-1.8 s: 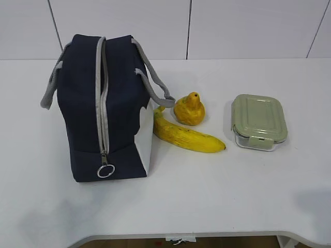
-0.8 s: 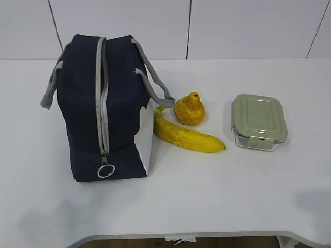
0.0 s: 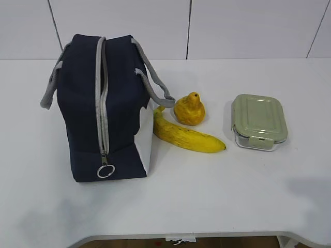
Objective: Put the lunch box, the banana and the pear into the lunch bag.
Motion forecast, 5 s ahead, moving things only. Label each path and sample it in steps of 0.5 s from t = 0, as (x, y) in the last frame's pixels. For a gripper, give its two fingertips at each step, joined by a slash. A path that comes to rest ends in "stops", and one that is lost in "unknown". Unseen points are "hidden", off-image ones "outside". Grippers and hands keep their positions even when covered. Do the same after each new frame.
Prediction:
robot's right gripper: outside outside outside (306, 101)/(330, 111) (300, 108)/(313, 121) (288, 110)/(297, 122) (288, 105)/(299, 119) (281, 109)/(291, 125) (276, 109)/(286, 125) (272, 112)/(280, 129) (266, 113)/(274, 129)

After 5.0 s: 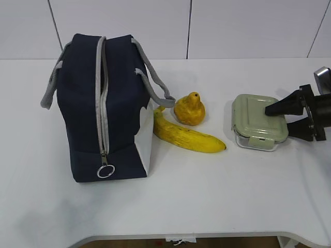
glass lunch box with green lid: (259, 122) (261, 119) (263, 117) (264, 114) (256, 76) (215, 40) (171, 29) (151, 28) (130, 28) (132, 54) (119, 68)
robot's left gripper: outside outside outside outside outside outside/(3, 81) (37, 62)/(57, 51) (67, 76)/(78, 70) (73, 73)/(73, 73) (73, 74)/(73, 74) (75, 74)/(75, 74)
robot's right gripper: (266, 113)/(274, 129) (267, 115)/(273, 127) (267, 115)/(273, 126) (275, 106)/(281, 117) (273, 63)/(280, 76) (225, 27)/(233, 42) (185, 12)/(194, 28) (161, 14)/(171, 31) (151, 6)/(160, 25) (139, 45)/(149, 59) (135, 56)/(147, 68)

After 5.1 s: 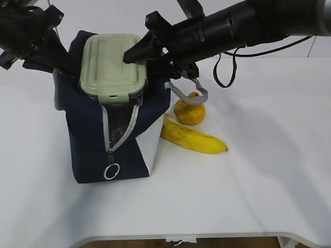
navy lunch bag: (112, 108) (111, 106) (107, 109) (106, 114) (106, 114) (107, 112) stops
glass lunch box with green lid: (114, 70) (113, 84) (108, 99) (106, 108) (106, 119) (106, 120) stops
robot's left gripper: (77, 73)/(77, 73) (81, 71)/(81, 70) (84, 78)/(85, 78) (84, 78)/(84, 78) (84, 78)/(84, 78) (82, 80)/(82, 80) (76, 86)/(76, 86) (75, 87)/(75, 87) stops
robot's right gripper: (127, 59)/(140, 71) (126, 84)/(138, 93) (114, 94)/(125, 103) (113, 104)/(126, 114) (125, 99)/(141, 111) (142, 81)/(161, 87) (168, 63)/(189, 61) (210, 122)/(225, 109) (201, 129)/(213, 114) (198, 142)/(209, 128) (199, 146)/(207, 135)

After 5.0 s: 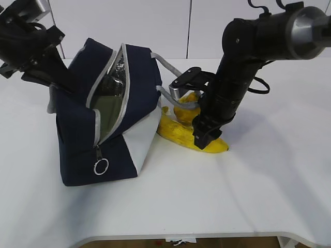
navy lunch bag: (105, 112) (105, 112) (105, 112) (105, 111) (104, 111) (103, 111) (104, 111) (104, 111) (107, 109) (109, 109) (111, 107)
glass lunch box with green lid: (103, 120) (103, 120) (103, 120) (103, 120) (103, 120) (102, 120) (103, 120) (103, 120) (106, 120) (109, 119) (111, 119)
yellow banana: (188, 136) (187, 136) (187, 136) (186, 128) (185, 117) (185, 106) (193, 74) (180, 47) (136, 39) (118, 69) (110, 93)
robot's left gripper: (73, 89)/(74, 89) (73, 89)/(74, 89) (73, 89)/(73, 89) (73, 89)/(73, 89) (73, 89)/(73, 89) (73, 89)/(73, 89) (73, 90)/(73, 89) (74, 89)/(74, 89) (83, 82)/(83, 82) (88, 77)/(88, 76) (87, 75)/(87, 75)
robot's right gripper: (199, 146)/(207, 135) (196, 147)/(207, 135) (194, 148)/(207, 134) (194, 150)/(204, 140) (190, 143)/(197, 137) (188, 117)/(197, 112) (218, 82)/(228, 75) (210, 57)/(222, 53) (129, 45)/(142, 52) (110, 76)/(123, 81) (118, 90)/(135, 94)

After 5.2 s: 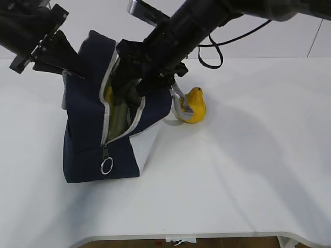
navy lunch bag: (111, 107) (110, 108) (107, 109) (107, 109) (107, 109) (106, 110) (104, 110) (101, 111) (102, 111) stops
glass lunch box with green lid: (112, 119) (111, 120) (109, 121) (108, 121) (108, 121) (107, 122) (106, 122) hidden (104, 123) stops
yellow pear: (191, 107) (190, 110) (190, 110) (190, 110) (190, 110) (190, 98) (171, 63) (150, 57) (165, 50) (141, 58) (127, 77)
robot's left gripper: (87, 75)/(87, 75) (86, 77)/(86, 77) (84, 78)/(84, 78) (84, 79)/(84, 79) (83, 79)/(84, 79) (82, 81)/(82, 81) stops
robot's right gripper: (116, 87)/(137, 91) (164, 53)/(186, 48) (182, 69)/(204, 63) (186, 94)/(207, 88) (190, 100)/(205, 95) (198, 89)/(203, 87) (175, 50)/(182, 50) (165, 47)/(172, 47) (159, 13)/(166, 14) (128, 24)/(135, 27) (147, 54)/(154, 55)

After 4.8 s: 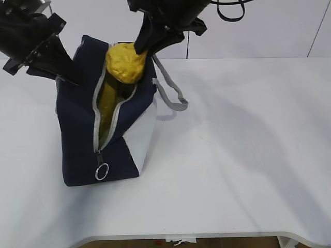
navy lunch bag: (104, 111) (106, 110) (105, 110) (106, 109) (128, 108) (162, 106) (165, 108) (168, 111) (171, 114) stops
yellow pear: (127, 62) (127, 99) (123, 100) (125, 99) (141, 96) (163, 94) hidden hidden (185, 101) stops
robot's left gripper: (81, 82)/(81, 81) (81, 82)/(81, 81) (81, 81)/(81, 81) (81, 81)/(81, 81) (101, 71)/(101, 71) (140, 70)/(140, 70) (133, 75)/(146, 63) (96, 56)/(110, 42) (52, 50)/(70, 45) (46, 43)/(64, 37) (46, 43)/(64, 37)
robot's right gripper: (143, 49)/(150, 51) (126, 56)/(145, 62) (142, 47)/(165, 49) (139, 75)/(160, 77) (167, 60)/(167, 60) (191, 53)/(191, 53) (182, 51)/(201, 48) (206, 22)/(230, 19) (247, 34)/(273, 27) (252, 55)/(277, 47) (228, 88)/(252, 75)

